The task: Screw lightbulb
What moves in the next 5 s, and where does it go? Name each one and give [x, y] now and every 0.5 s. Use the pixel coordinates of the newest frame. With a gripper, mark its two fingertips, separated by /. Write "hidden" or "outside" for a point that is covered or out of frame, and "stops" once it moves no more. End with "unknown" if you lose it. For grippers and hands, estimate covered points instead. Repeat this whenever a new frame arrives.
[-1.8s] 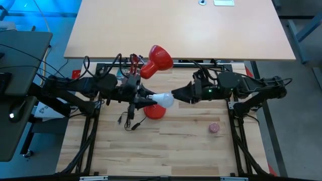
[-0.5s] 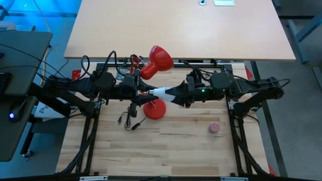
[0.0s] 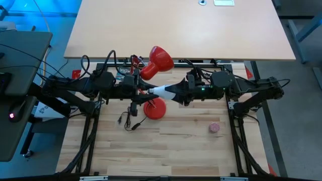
white lightbulb: [164, 92] [164, 92] [169, 86] [184, 70] [194, 59] [194, 58] stops
robot's left gripper: [159, 88]/[159, 94] [158, 88]/[159, 94] [147, 92]/[147, 100] [140, 121]/[141, 123] [159, 124]/[159, 124] [167, 114]/[167, 114] [164, 99]/[164, 99] [177, 99]/[177, 99] [180, 98]/[180, 98] [174, 101]/[174, 101] [173, 107]/[173, 107]
robot's right gripper: [166, 89]/[166, 95] [166, 89]/[166, 95] [171, 88]/[170, 90] [191, 70]/[188, 70] [197, 62]/[194, 60] [197, 61]/[194, 60] [197, 61]/[194, 59] [197, 61]/[194, 60] [198, 59]/[195, 58] stops

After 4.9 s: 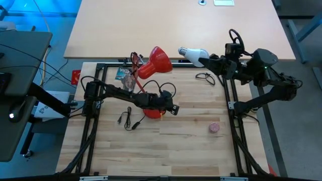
white lightbulb: [195, 56] [195, 56] [195, 56] [195, 56] [195, 56] [195, 56] [195, 56] [195, 56] [195, 59] [192, 72] [187, 87]
red desk lamp: [151, 80] [149, 84] [145, 88] [143, 89] [143, 89] [140, 90] [136, 91] stops
robot's left gripper: [173, 106]/[173, 106] [170, 109]/[170, 109] [165, 118]/[165, 118] [166, 121]/[166, 121] [168, 120]/[168, 120] [158, 119]/[158, 119] [152, 118]/[152, 118] [158, 127]/[158, 127] [142, 127]/[142, 127] [128, 119]/[128, 119] [111, 89]/[111, 89]
robot's right gripper: [199, 59]/[195, 57] [199, 59]/[195, 57] [199, 59]/[195, 57] [199, 59]/[195, 57] [199, 59]/[195, 57] [199, 59]/[195, 57] [199, 59]/[195, 57] [199, 59]/[195, 57] [199, 60]/[195, 57] [194, 83]/[192, 78] [190, 92]/[189, 85]

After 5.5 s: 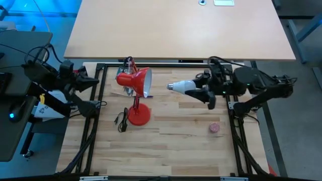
white lightbulb: [183, 87] [173, 85] [169, 81] [164, 83] [163, 83] [163, 83] [162, 85] [158, 85] [154, 84] [152, 81] [150, 81]
robot's left gripper: [100, 82]/[100, 82] [102, 82]/[102, 82] [103, 75]/[103, 75] [103, 72]/[103, 72] [102, 71]/[102, 71] [102, 71]/[102, 71] [102, 71]/[102, 71] [103, 71]/[103, 71] [110, 78]/[110, 78] [109, 75]/[109, 75] [109, 75]/[109, 75]
robot's right gripper: [185, 92]/[185, 84] [173, 88]/[174, 81] [171, 89]/[172, 77] [164, 89]/[165, 77] [164, 89]/[165, 77] [164, 88]/[165, 77] [163, 89]/[164, 79] [163, 88]/[164, 86] [156, 86]/[156, 88] [155, 81]/[156, 82] [154, 80]/[155, 82]

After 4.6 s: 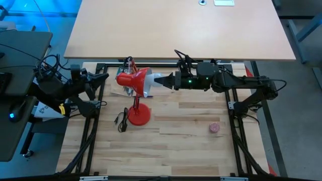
white lightbulb: [152, 80] [149, 82] [147, 82] [146, 82] [146, 82] [146, 82] [146, 82] [150, 79] [167, 66] [180, 56] [181, 54]
robot's left gripper: [109, 75]/[109, 75] [109, 75]/[109, 75] [110, 77]/[110, 77] [111, 79]/[111, 79] [111, 79]/[111, 79] [111, 79]/[111, 79] [110, 78]/[110, 78] [108, 79]/[108, 79] [107, 100]/[107, 100] [118, 122]/[118, 122] [126, 114]/[126, 114]
robot's right gripper: [155, 80]/[156, 81] [154, 80]/[155, 82] [151, 82]/[152, 84] [150, 82]/[151, 84] [150, 81]/[151, 83] [150, 83]/[151, 85] [150, 81]/[151, 83] [154, 80]/[155, 80] [174, 65]/[175, 63] [182, 60]/[182, 57] [183, 56]/[184, 53]

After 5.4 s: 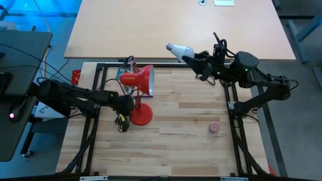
white lightbulb: [182, 52] [183, 52] [184, 51] [189, 49] [196, 45] [201, 43] [208, 43] [210, 43] stops
red desk lamp: [139, 90] [138, 90] [141, 90] [153, 88] [163, 85] [168, 82] [168, 82] [168, 82] [167, 83] [166, 86] [163, 88]
robot's left gripper: [129, 116]/[129, 116] [128, 114]/[128, 114] [129, 115]/[129, 115] [140, 112]/[140, 112] [149, 113]/[149, 113] [147, 113]/[147, 113] [158, 110]/[158, 110] [178, 105]/[178, 105] [170, 101]/[170, 101] [168, 108]/[168, 108] [164, 112]/[164, 112]
robot's right gripper: [183, 57]/[184, 53] [184, 56]/[184, 52] [185, 55]/[186, 51] [190, 53]/[190, 49] [198, 49]/[197, 45] [203, 47]/[203, 43] [210, 47]/[210, 43] [211, 48]/[210, 43] [211, 50]/[209, 45] stops

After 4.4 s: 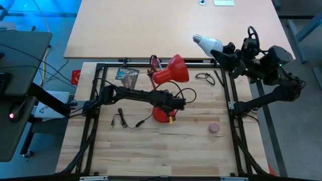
white lightbulb: [209, 45] [209, 45] [210, 45] [213, 46] [214, 46] [215, 45] [215, 45] [215, 49] [215, 62] [215, 75] [202, 78]
red desk lamp: [167, 85] [164, 88] [162, 89] [163, 89] [164, 88] [164, 88] stops
robot's left gripper: [168, 107]/[168, 107] [164, 112]/[164, 112] [175, 117]/[175, 117] [166, 113]/[166, 113] [166, 103]/[166, 103] [165, 105]/[165, 105] [162, 109]/[162, 109] [173, 116]/[173, 116] [168, 118]/[168, 118] [148, 110]/[148, 110] [137, 84]/[137, 84]
robot's right gripper: [211, 51]/[209, 45] [211, 51]/[209, 46] [214, 51]/[213, 45] [220, 50]/[218, 45] [216, 52]/[214, 46] [217, 51]/[215, 45] [217, 51]/[215, 45] [217, 55]/[215, 49] [213, 77]/[213, 70] [214, 81]/[213, 74] [203, 84]/[202, 76]

